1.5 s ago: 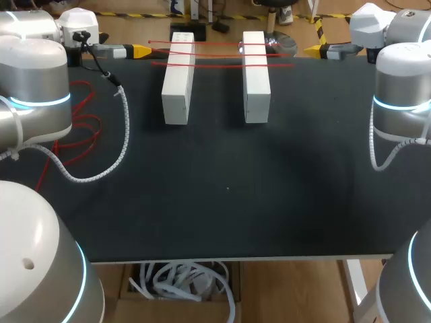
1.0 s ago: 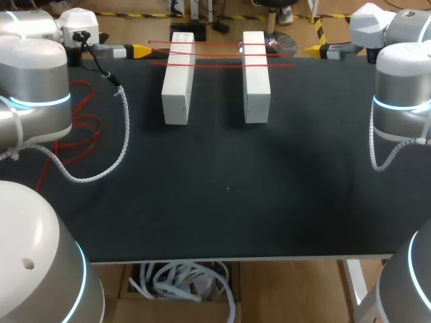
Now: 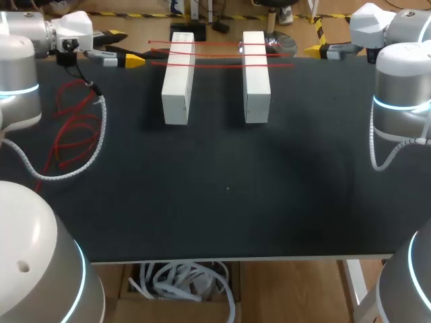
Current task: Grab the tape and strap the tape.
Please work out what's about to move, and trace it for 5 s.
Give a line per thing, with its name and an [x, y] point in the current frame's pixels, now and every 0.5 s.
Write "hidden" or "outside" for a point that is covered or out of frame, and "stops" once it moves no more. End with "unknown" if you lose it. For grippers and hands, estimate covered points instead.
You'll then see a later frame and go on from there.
robot's left gripper: [133, 47] [143, 48] [148, 50] [148, 54] [148, 58] [150, 60] stops

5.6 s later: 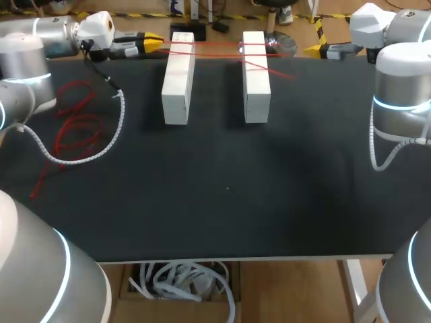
thin red cord: [228, 57] [238, 31] [251, 19] [253, 17] [269, 11] [274, 12] [276, 15] [277, 18] stops
robot's left gripper: [159, 39] [173, 19] [183, 11] [182, 10] [194, 11] [205, 5] [210, 8] stops

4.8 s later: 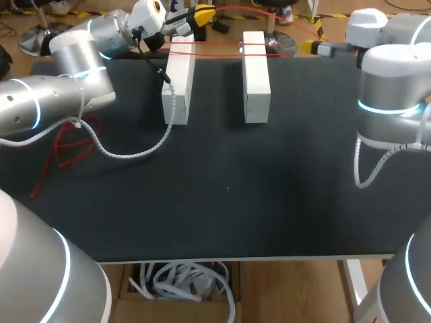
robot's right gripper: [324, 41] [330, 47] [325, 45] [325, 46] [335, 36] [342, 30] [339, 23] [343, 24] [343, 25] [343, 30] [345, 33]

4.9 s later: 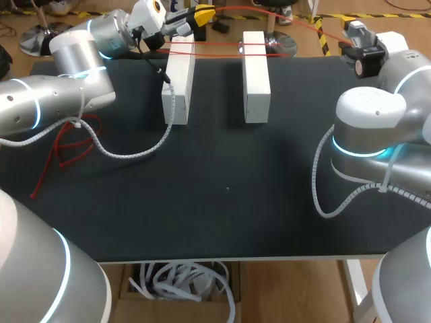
thin red cord: [284, 17] [284, 16] [284, 16] [287, 20] [289, 23] [289, 23] [289, 26] [289, 32] [289, 38] [294, 48] [298, 56]
robot's left gripper: [211, 10] [211, 10] [211, 10] [211, 10] [211, 10] [211, 10] [210, 11] [209, 12] [213, 7] [215, 12] [247, 17]

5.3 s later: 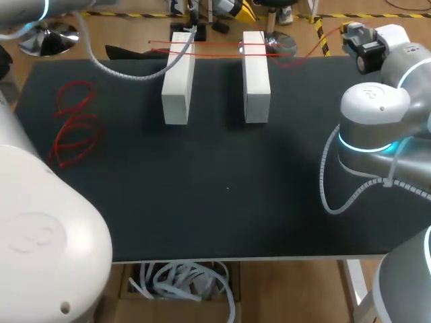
thin red cord: [302, 59] [303, 59] [303, 59] [304, 59] [306, 60] [308, 60] [308, 60] [311, 60] [313, 59] [320, 57] [327, 55]
robot's left gripper: [252, 16] [257, 13] [260, 13] [265, 18] [276, 10] stops
robot's right gripper: [344, 29] [344, 29] [344, 29] [344, 29] [344, 29] [344, 29] [344, 29] [344, 29] [349, 26] [361, 22] [368, 22]

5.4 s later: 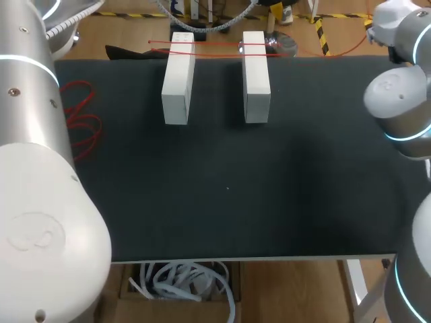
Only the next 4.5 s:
thin red cord: [332, 54] [334, 53] [336, 44] [329, 44] [321, 46] [306, 47] hidden hidden hidden hidden
robot's right gripper: [372, 23] [374, 24] [380, 12] [365, 7] [357, 6] [346, 9] [329, 11] [318, 9] [321, 9] [317, 9]

